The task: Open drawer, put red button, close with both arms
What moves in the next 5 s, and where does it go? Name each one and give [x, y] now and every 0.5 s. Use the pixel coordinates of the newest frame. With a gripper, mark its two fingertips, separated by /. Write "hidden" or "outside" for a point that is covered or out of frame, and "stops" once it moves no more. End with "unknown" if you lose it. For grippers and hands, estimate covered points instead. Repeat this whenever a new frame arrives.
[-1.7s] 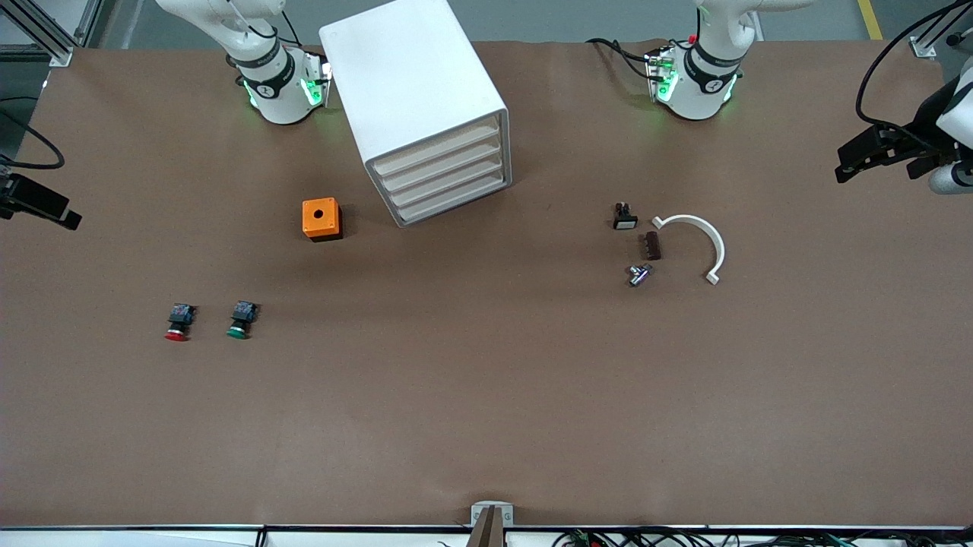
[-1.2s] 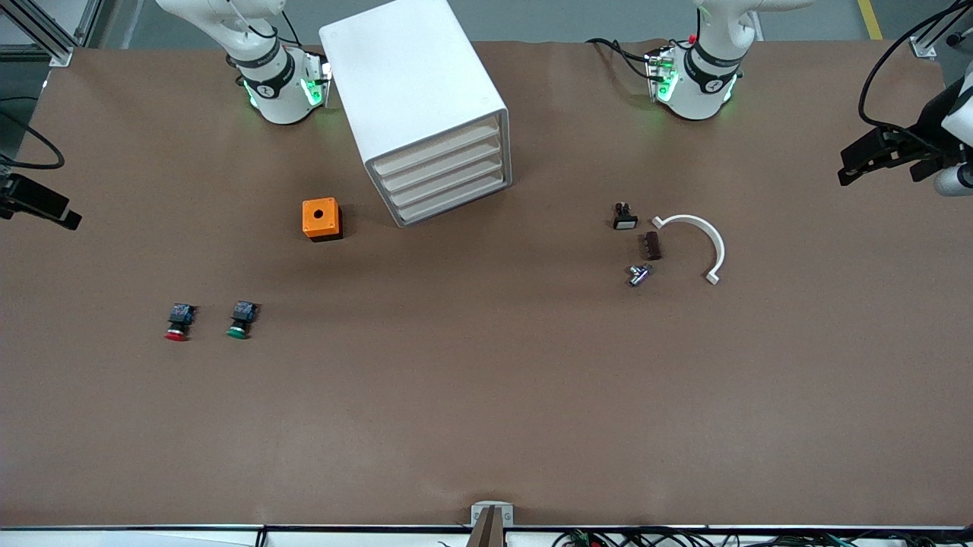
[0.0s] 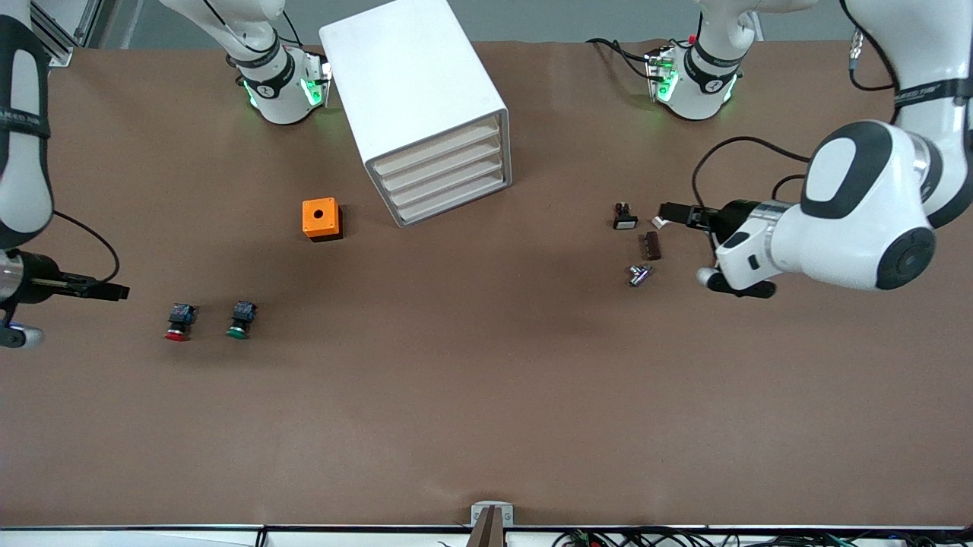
red push button: [179, 322] [179, 322] [179, 322] [179, 322] [179, 322] [179, 322] [179, 322] [172, 322] [158, 313] [167, 284] [219, 246]
white drawer: [417, 100] [417, 100] [417, 100] [417, 100] [417, 100] [417, 100] [418, 104] [427, 127] [441, 163] [450, 186] [453, 193]
robot's left gripper: [661, 210]/[702, 219] [573, 198]/[605, 212] [529, 183]/[547, 203] [490, 164]/[500, 184] [451, 153]/[461, 173] [439, 154]/[445, 165] [440, 161]/[442, 165] [445, 178]/[446, 181] [457, 209]/[458, 212] [471, 237]/[472, 240] [470, 241]/[473, 247]
robot's right gripper: [77, 282]/[123, 292] [107, 295]/[149, 303] [133, 311]/[172, 319] [149, 314]/[186, 321] [155, 312]/[192, 319] [164, 313]/[190, 319] [172, 315]/[188, 318] [170, 317]/[186, 320] [147, 305]/[164, 308] [164, 274]/[183, 280] [210, 227]/[229, 238]

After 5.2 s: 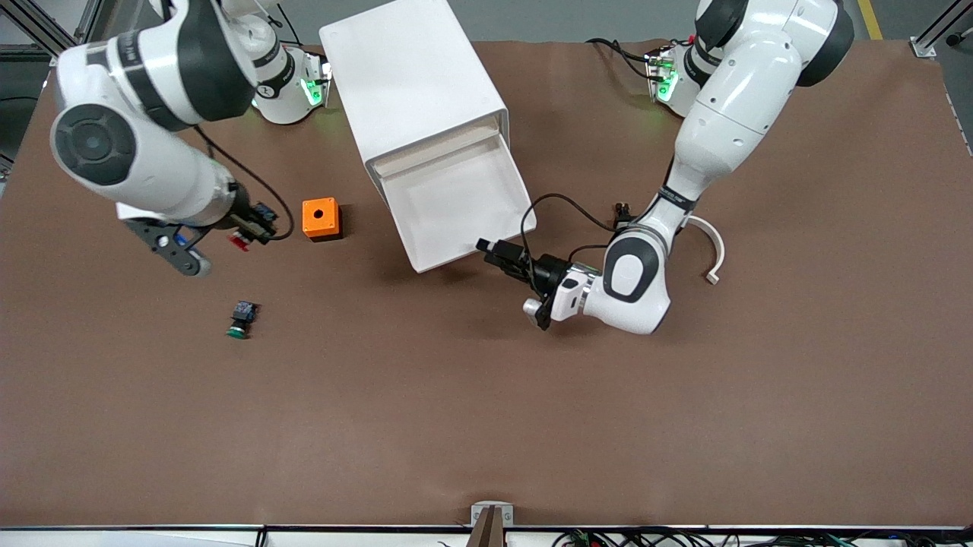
red push button: [252, 229] [326, 214] [389, 213] [431, 220] [449, 226] [454, 227] [455, 226] [455, 226] [455, 226] hidden hidden
white drawer: [453, 193] [453, 193] [453, 193] [453, 193] [453, 193] [453, 193] [453, 193] [453, 193] [450, 185] [434, 146] [422, 113]
robot's left gripper: [477, 245]/[484, 256] [539, 275]/[555, 293] [578, 283]/[600, 305] [622, 305]/[655, 327] [616, 315]/[659, 327] [597, 314]/[642, 314] [577, 318]/[620, 307] [516, 292]/[557, 279] [472, 265]/[512, 252] [445, 239]/[482, 223] [420, 211]/[457, 193]
robot's right gripper: [254, 213]/[271, 228] [344, 196]/[355, 215] [401, 198]/[410, 217] [440, 205]/[448, 222] [455, 215]/[462, 232] [457, 213]/[464, 230] [449, 195]/[466, 234] [398, 157]/[418, 203] [285, 135]/[318, 179] [141, 159]/[186, 189] [72, 187]/[122, 206]

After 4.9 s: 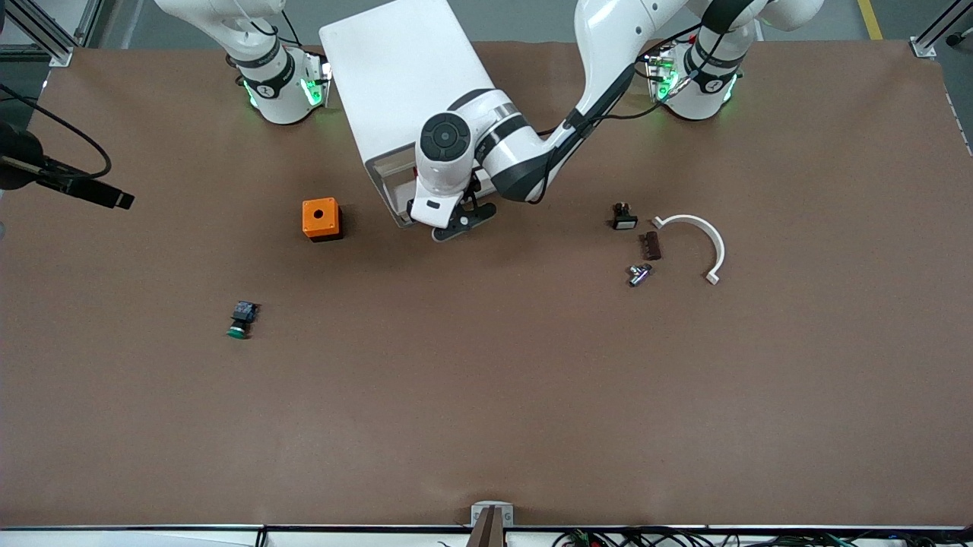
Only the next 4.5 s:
robot's left gripper: [423, 215]/[460, 198] [413, 202]/[449, 184] [408, 194]/[444, 176] [426, 220]/[466, 211] [514, 283]/[559, 281] [624, 307]/[674, 312] [762, 298]/[819, 312] [813, 233]/[877, 238] [841, 169]/[911, 169] [852, 159]/[925, 158]
robot's right gripper: [81, 180]/[130, 201] [49, 208]/[104, 222] [30, 211]/[89, 223] [29, 209]/[88, 220] [25, 211]/[86, 217] stops

